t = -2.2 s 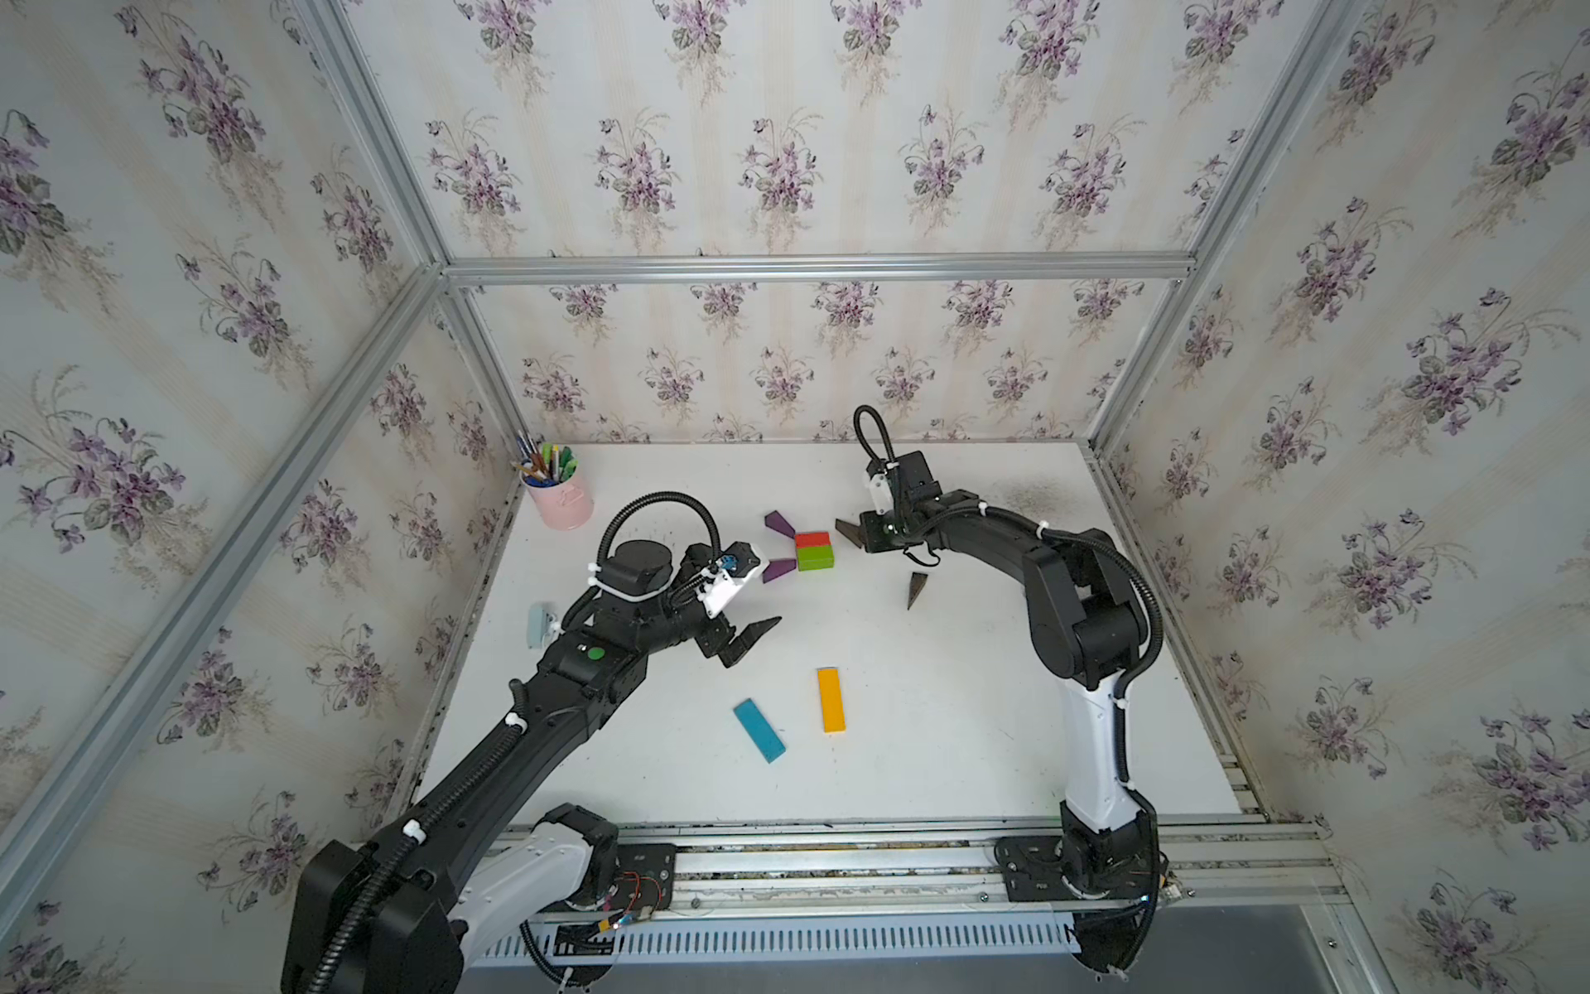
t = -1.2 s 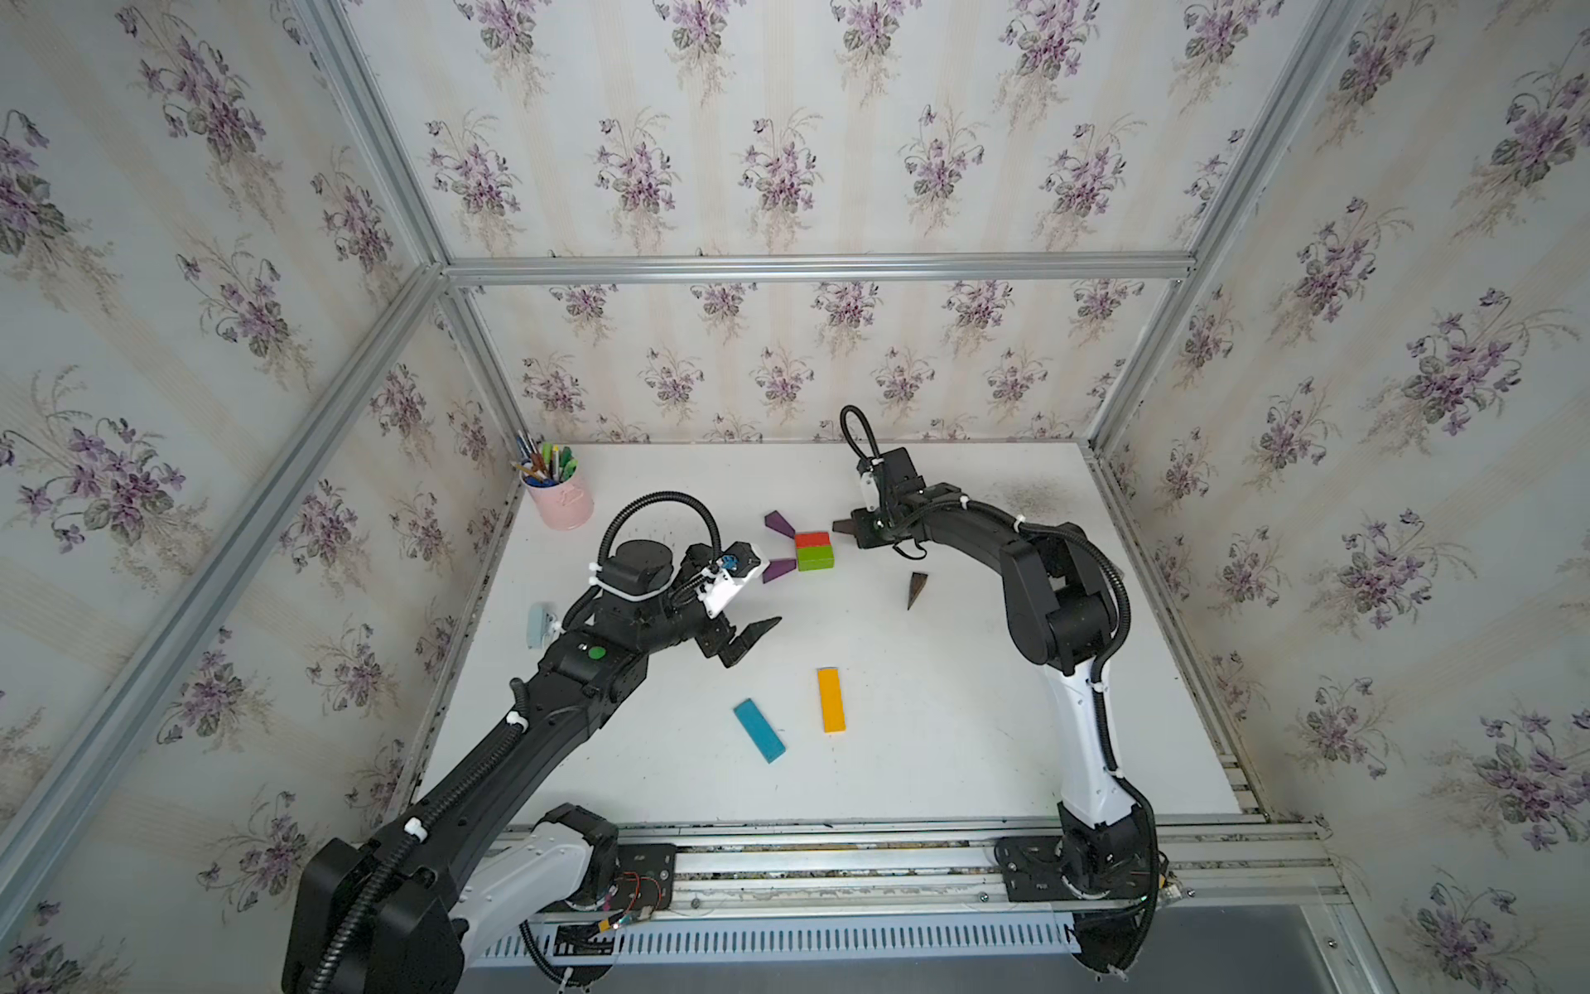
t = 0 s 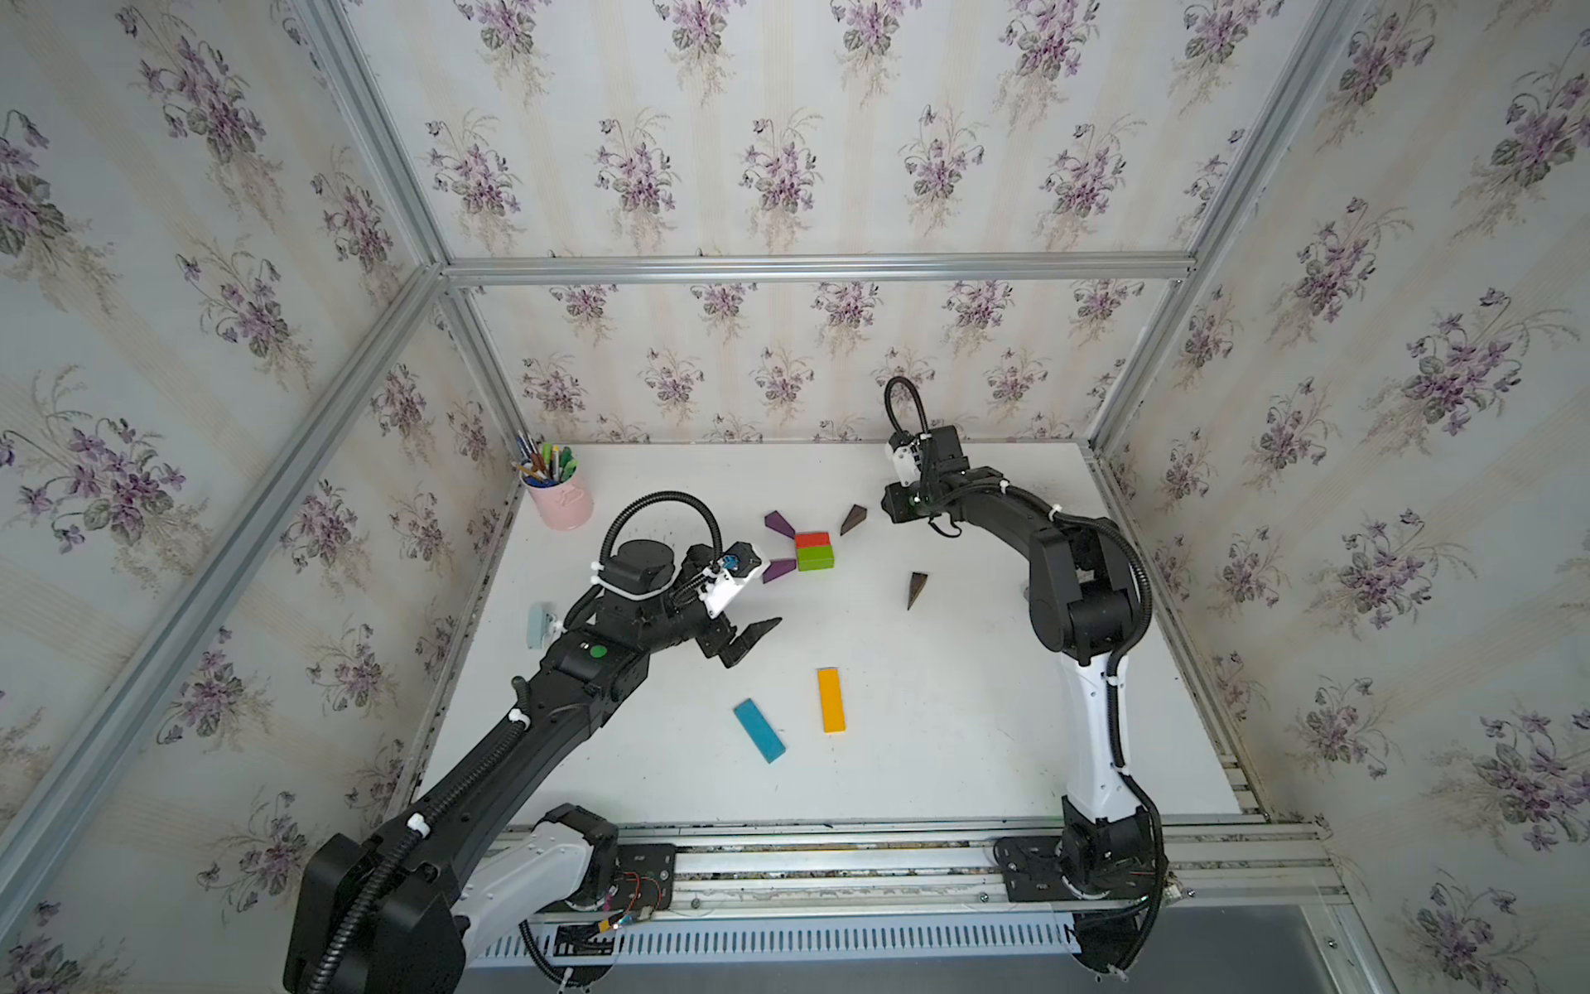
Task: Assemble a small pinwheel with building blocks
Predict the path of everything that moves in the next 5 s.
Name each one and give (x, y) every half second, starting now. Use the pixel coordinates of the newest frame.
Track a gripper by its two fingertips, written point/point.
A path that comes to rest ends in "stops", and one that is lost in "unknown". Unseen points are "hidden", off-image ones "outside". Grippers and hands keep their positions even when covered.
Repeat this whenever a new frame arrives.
right gripper: (889, 517)/(882, 502) (879, 507)/(872, 492) (867, 517)/(860, 504) (864, 519)/(860, 504) (873, 527)/(868, 512) (912, 567)/(904, 549) (929, 590)/(925, 575) (924, 588)/(925, 575) (917, 590)/(914, 575) stops

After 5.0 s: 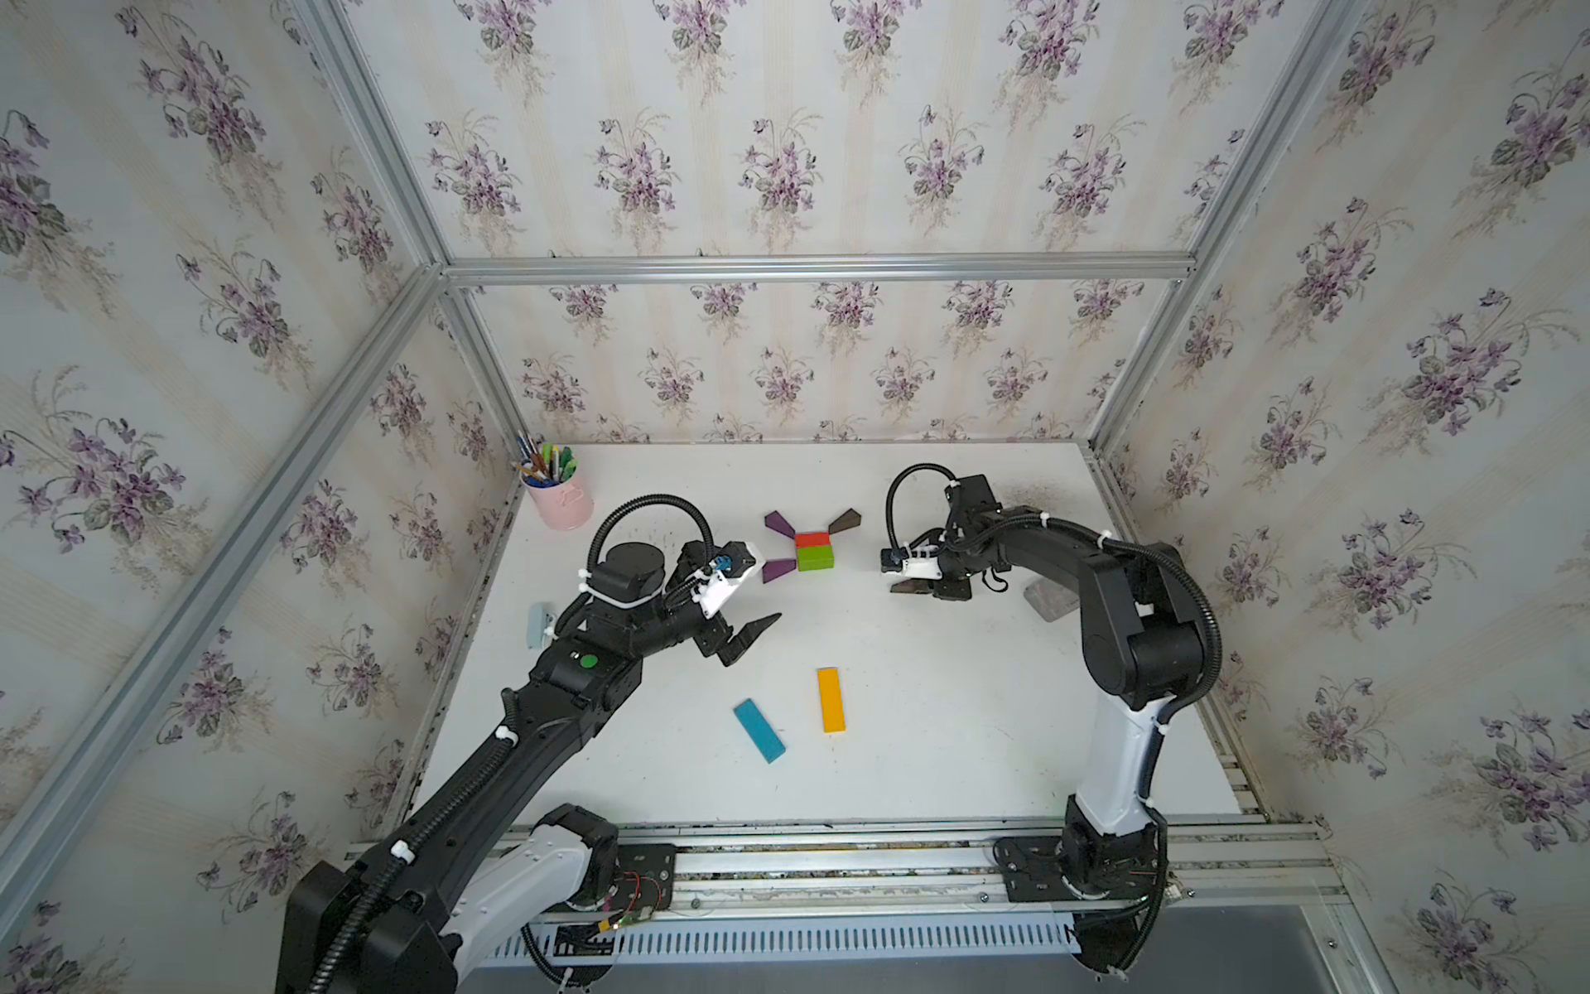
brown wedge block: (907, 586) (889, 578) (861, 563) stops
orange rectangular block: (830, 698) (830, 698) (830, 698) (830, 698) (830, 698) (830, 698) (830, 698) (830, 698) (830, 698) (830, 696) (829, 664)
left gripper: (780, 614)/(755, 569) (773, 606)/(749, 563) (757, 589)/(735, 550) (745, 581)/(722, 544) (743, 579)/(720, 544) (741, 583)/(717, 555) (738, 591)/(710, 577) (735, 599)/(703, 599) (702, 621)/(662, 624) (690, 623)/(648, 629) (679, 616)/(639, 625)
right gripper: (914, 594)/(912, 579) (895, 586)/(897, 571) (865, 571)/(870, 556) (857, 569)/(864, 554) (854, 570)/(862, 555) (850, 590)/(856, 568) (846, 623)/(844, 594) (842, 656)/(832, 619) (829, 720)/(821, 689) (817, 709)/(842, 704) (814, 674)/(842, 669)

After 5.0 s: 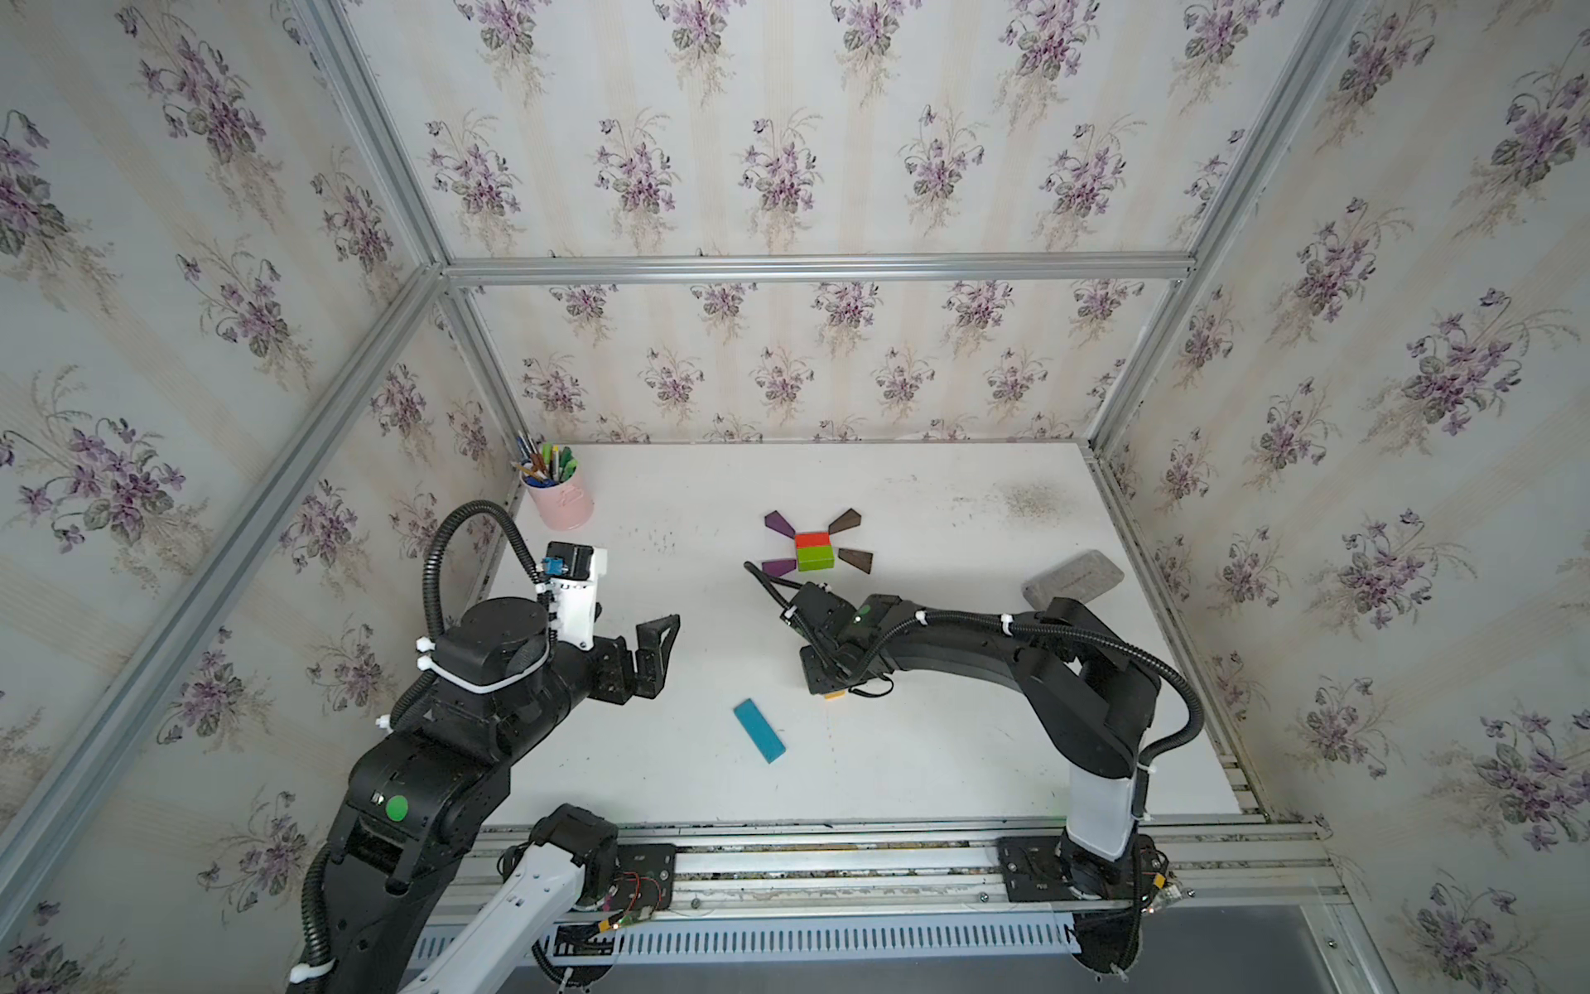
orange rectangular block: (830, 668) (823, 616) (820, 600) (820, 598) (820, 596) (820, 596) (820, 596) (820, 596) (820, 596) hidden hidden
teal rectangular block: (758, 728) (758, 728) (758, 728) (758, 728) (758, 728) (758, 728) (758, 728) (758, 728) hidden hidden (842, 659)
left gripper: (678, 616)/(639, 626) (690, 619)/(654, 623) (700, 633)/(664, 631) (698, 636)/(661, 635) (697, 636)/(659, 636) (689, 639)/(648, 640) (641, 659)/(589, 668) (636, 661)/(581, 673) (642, 661)/(589, 672) (669, 659)/(620, 664) (708, 657)/(664, 653)
right gripper: (815, 678)/(842, 673) (808, 625)/(835, 621) (805, 609)/(832, 606) (805, 608)/(832, 605) (808, 616)/(835, 612) (807, 648)/(832, 641) (748, 733)/(773, 718) (748, 738)/(773, 723) (761, 732)/(785, 718) (788, 708)/(813, 697) (821, 675)/(848, 667)

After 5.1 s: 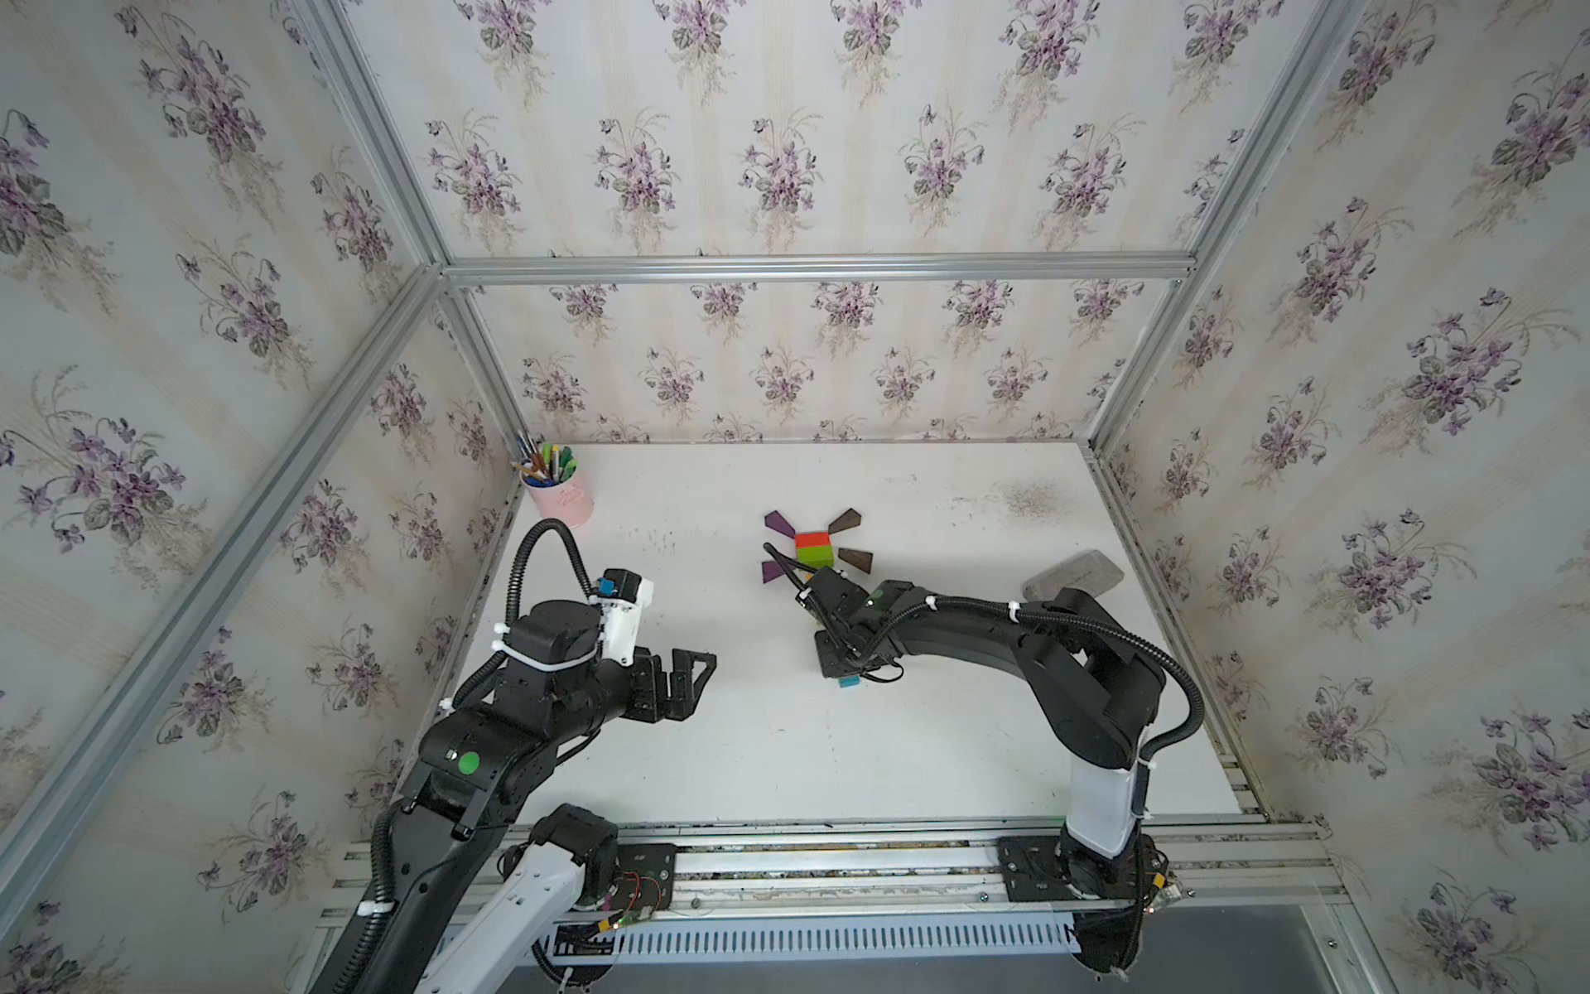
left gripper: (715, 656)/(673, 651) (718, 654)/(673, 649) (718, 654)/(673, 649) (718, 651)/(673, 649) (718, 651)/(673, 649) (717, 652)/(672, 650) (715, 654)/(671, 651) (715, 650)/(672, 648) (712, 636)/(679, 633) (695, 627)/(680, 622) (690, 595)/(679, 586)
right gripper: (827, 668)/(855, 661) (820, 663)/(847, 656) (817, 661)/(845, 656) (817, 659)/(845, 654) (817, 659)/(845, 654) (816, 656)/(845, 651) (815, 652)/(845, 647) (820, 641)/(846, 635) (857, 632)/(869, 616) (970, 633)/(977, 590) (985, 618)/(994, 572)

